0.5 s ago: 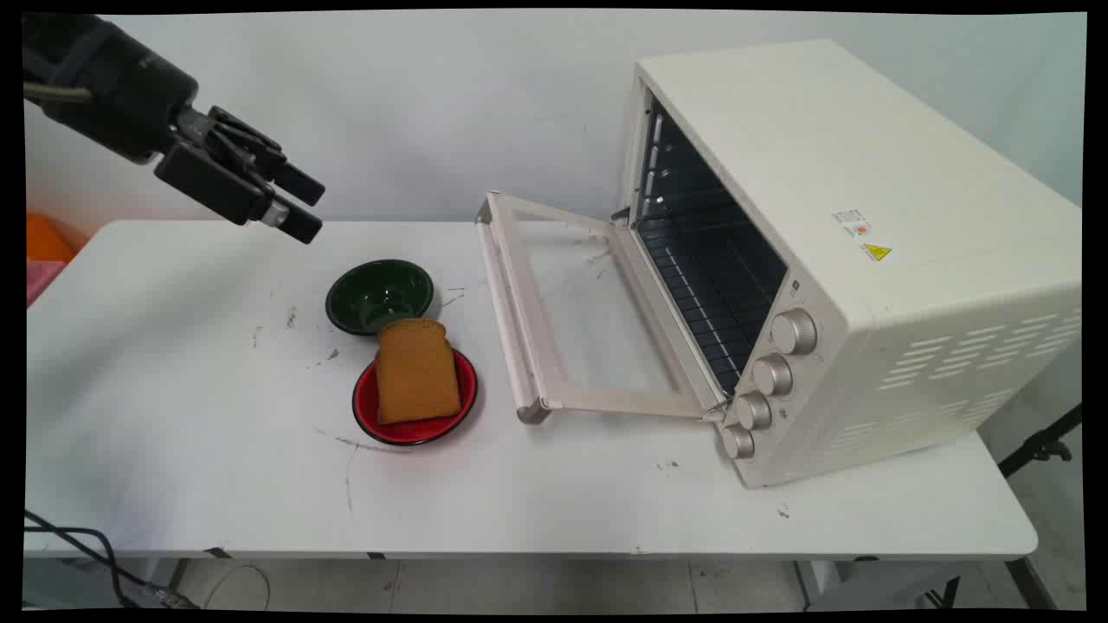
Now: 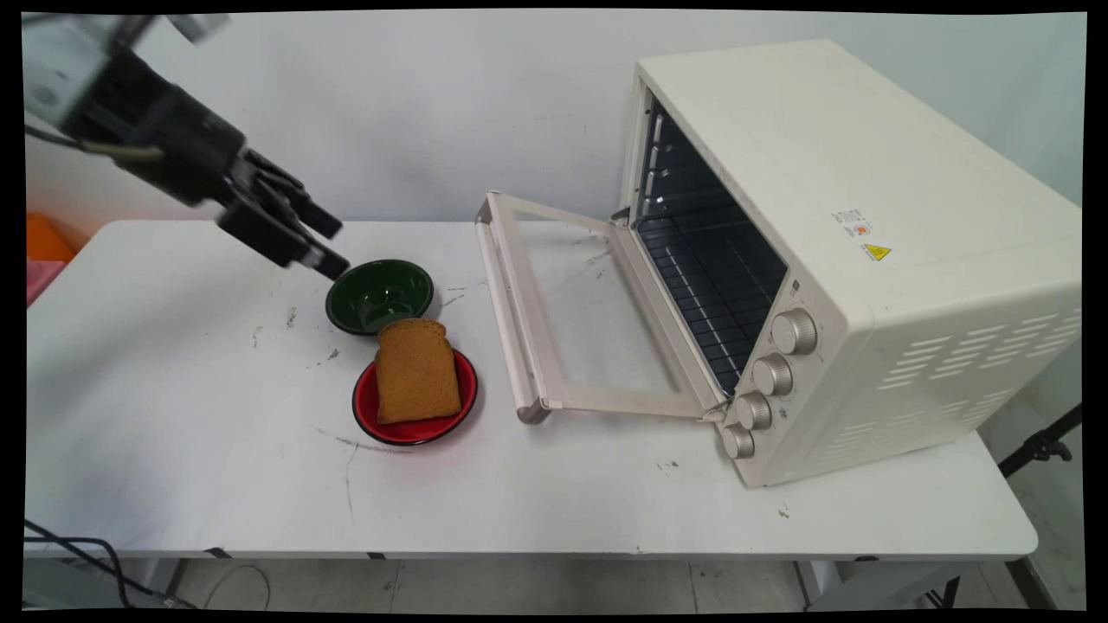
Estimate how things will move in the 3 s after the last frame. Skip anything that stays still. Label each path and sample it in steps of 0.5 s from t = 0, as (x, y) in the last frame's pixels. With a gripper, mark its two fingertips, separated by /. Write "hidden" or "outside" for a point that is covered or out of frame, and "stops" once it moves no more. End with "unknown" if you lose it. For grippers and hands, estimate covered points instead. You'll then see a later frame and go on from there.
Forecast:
oven door with glass window: (585, 311) (585, 311) (585, 311) (585, 311) (589, 301) (617, 278) (667, 251)
black robot gripper: (343, 270)/(338, 228) (398, 307)/(386, 264) (452, 341)/(434, 296) (487, 350)/(477, 315) (510, 332)/(506, 312) (535, 284)/(534, 269) (564, 218)/(568, 207)

